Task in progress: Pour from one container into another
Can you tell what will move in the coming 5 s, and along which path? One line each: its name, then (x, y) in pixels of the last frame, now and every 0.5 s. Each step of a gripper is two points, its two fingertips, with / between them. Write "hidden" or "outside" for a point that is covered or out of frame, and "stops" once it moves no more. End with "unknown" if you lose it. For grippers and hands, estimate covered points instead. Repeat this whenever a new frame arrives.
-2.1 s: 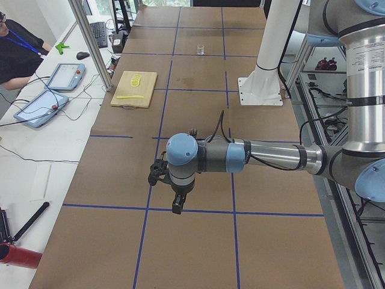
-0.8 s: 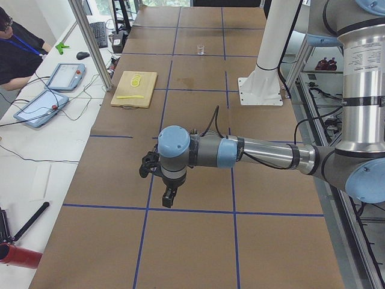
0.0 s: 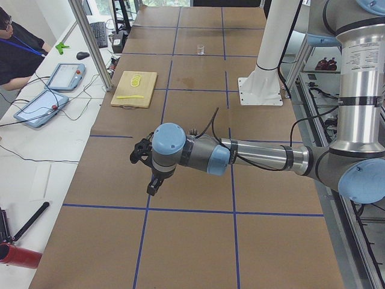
robot's left gripper: (152, 186)/(164, 167) (152, 171)/(163, 153) (158, 157)/(167, 140) (162, 145)/(171, 129) (168, 143)/(175, 127) (178, 140)/(183, 126) (186, 139)/(191, 125) (189, 141)/(194, 128) (190, 144)/(195, 132) (190, 145)/(195, 134) (190, 142)/(192, 137)

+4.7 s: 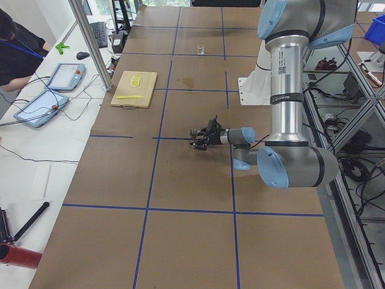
steel jigger: (193, 138) (193, 138) (193, 137) (193, 133) (194, 126) (196, 118) (194, 101) (184, 81) (186, 73) (188, 67) (188, 66)
robot's left gripper: (190, 144)/(194, 135) (190, 142)/(192, 137) (190, 141)/(192, 138) (191, 138)/(192, 135) (192, 132)/(194, 130) (193, 123)/(197, 122) (188, 107)/(191, 107) (178, 87)/(181, 87) (182, 78)/(185, 77) (185, 74)/(188, 73) (185, 74)/(188, 73)
robot's right gripper: (193, 6)/(191, 2) (193, 6)/(191, 2) (193, 6)/(191, 2) (193, 6)/(191, 2) (193, 6)/(191, 2) (192, 6)/(191, 2) (192, 6)/(190, 2) (190, 7)/(188, 2) (189, 7)/(188, 3) (193, 14)/(192, 10) (197, 27)/(197, 22)

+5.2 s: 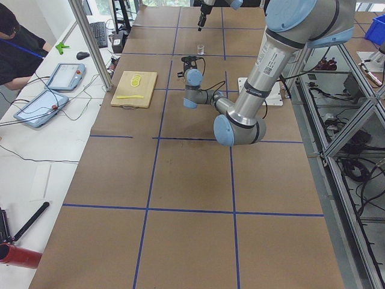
robot's right gripper: (198, 32)/(198, 27) (201, 41)/(201, 35) (201, 44)/(201, 37) (200, 47)/(200, 40) (200, 51)/(200, 44) (199, 54)/(199, 47) (199, 54)/(199, 48) (198, 53)/(198, 49) (197, 53)/(197, 49) (196, 51)/(195, 46) (195, 52)/(193, 48)

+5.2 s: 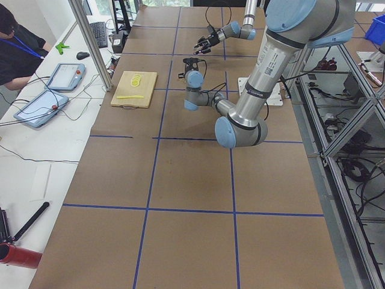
robot's right gripper: (194, 54)/(192, 50) (190, 57)/(188, 52) (189, 55)/(186, 50) (187, 57)/(185, 51) (187, 58)/(184, 51) (186, 59)/(184, 52) (187, 61)/(184, 54) (188, 61)/(185, 54) (188, 60)/(185, 53) stops

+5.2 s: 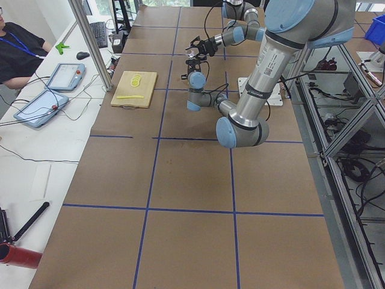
steel jigger: (191, 69) (191, 69) (191, 69) (191, 69) (191, 69) (191, 69) (190, 70) (189, 70) (190, 74) (191, 85) (190, 101)
small clear glass cup: (191, 53) (191, 53) (191, 53) (191, 53) (190, 51) (189, 49) (187, 47) (186, 45) (184, 43) stops
robot's left gripper: (189, 76)/(192, 76) (189, 76)/(192, 76) (189, 76)/(192, 76) (189, 76)/(192, 76) (189, 76)/(192, 76) (189, 76)/(192, 76) (189, 77)/(192, 77) (187, 77)/(190, 77) (187, 79)/(190, 79) (189, 91)/(193, 90) (190, 108)/(193, 107)
robot's right gripper: (187, 58)/(184, 50) (187, 58)/(184, 50) (187, 58)/(184, 50) (187, 57)/(184, 50) (187, 56)/(184, 48) (187, 57)/(184, 49) (184, 56)/(181, 50) (182, 51)/(179, 45) (181, 47)/(179, 42) stops

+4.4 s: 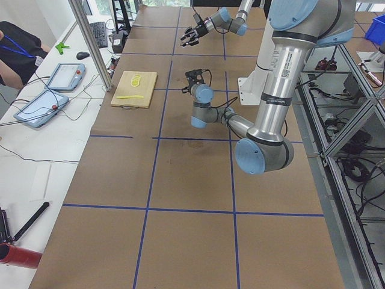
steel jigger: (191, 81) (190, 97) (189, 113) (189, 122) (191, 128) (192, 134) (193, 136) (195, 136) stops
robot's left gripper: (189, 88)/(192, 87) (190, 103)/(194, 102) (186, 118)/(189, 116) (190, 128)/(192, 126) (190, 136)/(192, 133) (189, 139)/(190, 136) (190, 140)/(191, 138) (190, 140)/(191, 137) (193, 139)/(194, 136) stops

